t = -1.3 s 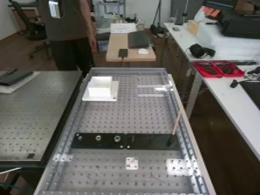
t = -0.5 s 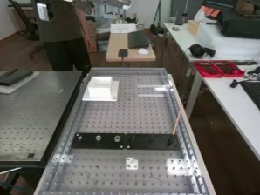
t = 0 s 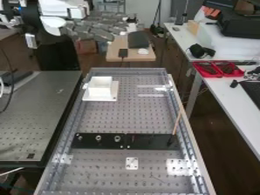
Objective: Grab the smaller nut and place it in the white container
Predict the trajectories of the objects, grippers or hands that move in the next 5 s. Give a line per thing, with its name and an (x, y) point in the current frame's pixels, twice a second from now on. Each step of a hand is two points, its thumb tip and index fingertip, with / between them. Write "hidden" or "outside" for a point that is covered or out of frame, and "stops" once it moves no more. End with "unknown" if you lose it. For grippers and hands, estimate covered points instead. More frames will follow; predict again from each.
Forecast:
five-fingered robot hand: (97, 25)/(125, 19) (90, 52)/(115, 47) (83, 80)/(105, 76) (77, 104)/(95, 102) (73, 118)/(84, 115) (74, 121)/(83, 119) (75, 122)/(84, 121) (75, 121)/(84, 120) (76, 124)/(83, 124) (76, 128)/(82, 129) (76, 134)/(82, 134)
human hand (black glove) on the left: outside outside outside (45, 21)/(54, 20) (45, 26)/(53, 26) (47, 29)/(53, 28) (47, 31)/(53, 30) (48, 30)/(53, 30) (48, 32)/(54, 32) (49, 35)/(54, 35) (49, 38)/(54, 38)

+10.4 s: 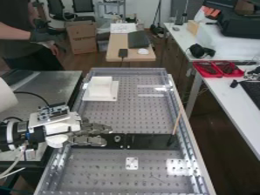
small metal nut: hidden hidden hidden hidden hidden (76, 127) (76, 94) (85, 72) (94, 64) (98, 70) hidden
five-fingered robot hand: (77, 140)/(82, 137) (77, 140)/(81, 137) (78, 140)/(81, 137) (77, 140)/(81, 137) (77, 139)/(80, 136) (75, 127)/(78, 124) (74, 95)/(78, 91) (84, 73)/(87, 69) (93, 65)/(96, 62) (96, 70)/(100, 69) (97, 76)/(105, 75)
human hand (black glove) on the left: (52, 43)/(55, 42) (52, 43)/(55, 43) (52, 44)/(55, 43) (52, 43)/(55, 42) (52, 40)/(55, 39) (51, 30)/(54, 29) (50, 16)/(53, 15) outside (63, 12)/(66, 11) (64, 17)/(67, 16) (64, 19)/(69, 17)
human hand (bare) on the right: (54, 54)/(57, 56) (54, 54)/(58, 57) (54, 54)/(58, 56) (54, 53)/(58, 56) (55, 53)/(58, 56) (56, 53)/(59, 56) (61, 52)/(63, 55) outside outside outside outside

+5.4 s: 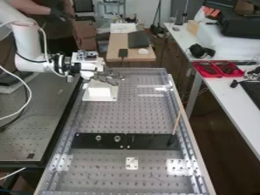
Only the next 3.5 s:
five-fingered robot hand: (97, 80)/(110, 80) (97, 76)/(118, 73) (102, 43)/(124, 39) (112, 17)/(139, 12) (122, 12)/(152, 8) (127, 13)/(156, 10) stops
human hand (black glove) on the left: (64, 21)/(71, 18) (63, 7)/(71, 5) outside outside outside outside outside outside
human hand (bare) on the right: (77, 44)/(80, 47) (78, 43)/(81, 46) outside (127, 39)/(137, 40) (128, 43)/(137, 41) (128, 41)/(138, 39) (125, 39)/(135, 37) (123, 37)/(132, 35)

